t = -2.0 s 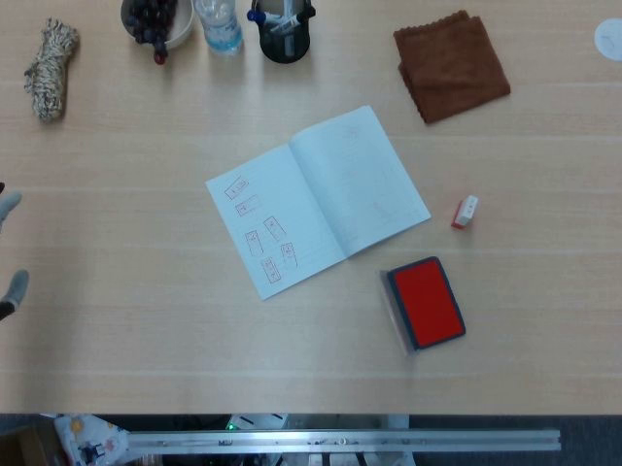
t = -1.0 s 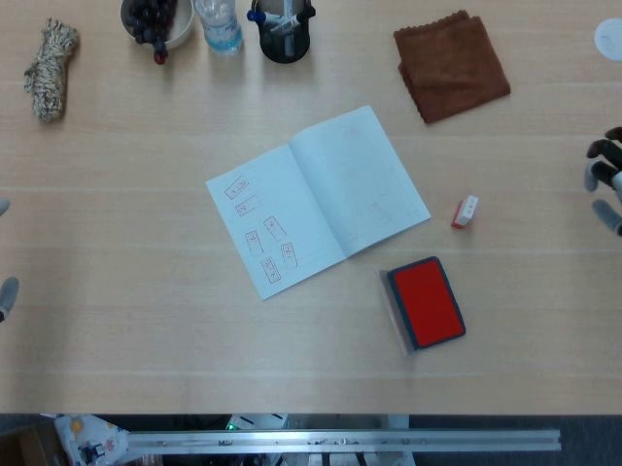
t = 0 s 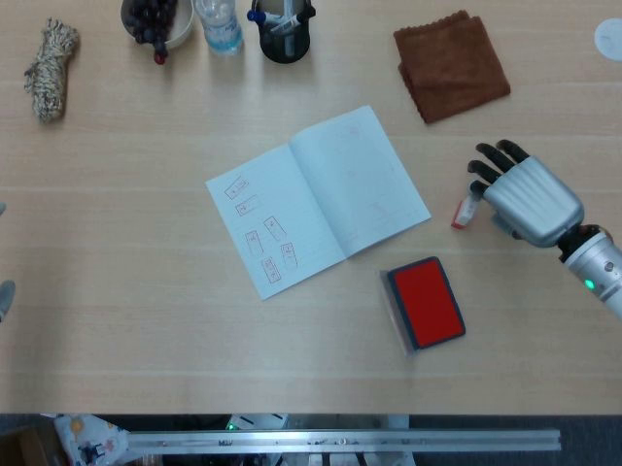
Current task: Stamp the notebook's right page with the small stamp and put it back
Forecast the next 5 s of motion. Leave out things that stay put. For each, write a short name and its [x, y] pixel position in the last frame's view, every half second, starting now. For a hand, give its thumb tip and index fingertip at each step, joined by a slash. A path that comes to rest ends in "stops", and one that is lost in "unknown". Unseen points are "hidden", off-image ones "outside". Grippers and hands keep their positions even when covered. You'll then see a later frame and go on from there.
small red and white stamp: [465, 212] [465, 212] [465, 212] [465, 212] [465, 212] [468, 216] [467, 216] [452, 202] [412, 198] [395, 202] [390, 204]
right robot hand: [495, 217]/[475, 197] [483, 216]/[463, 196] [478, 215]/[459, 195] [477, 216]/[459, 196] [477, 218]/[460, 202] [477, 218]/[462, 203] [475, 218]/[460, 204] [461, 206]/[446, 190] [420, 202]/[404, 186] [402, 206]/[385, 191] [397, 207]/[379, 192]

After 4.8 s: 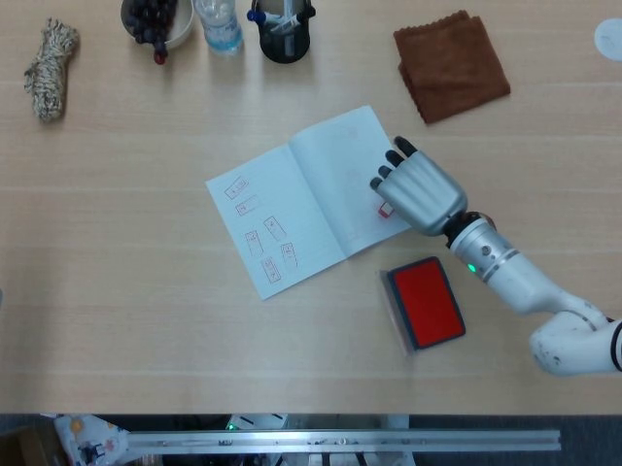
small red and white stamp: [392, 204] [389, 204] [386, 204] [386, 205] [385, 206] [426, 195] [451, 190] [453, 194] [456, 195] stops
right robot hand: [398, 207]/[380, 192] [395, 207]/[377, 192] [393, 207]/[375, 193] [393, 208]/[374, 194] [393, 209]/[374, 194] [435, 198]/[419, 183] [460, 194]/[445, 178] [462, 198]/[446, 181] [464, 199]/[447, 181] [474, 195]/[455, 171] [515, 183]/[498, 152]

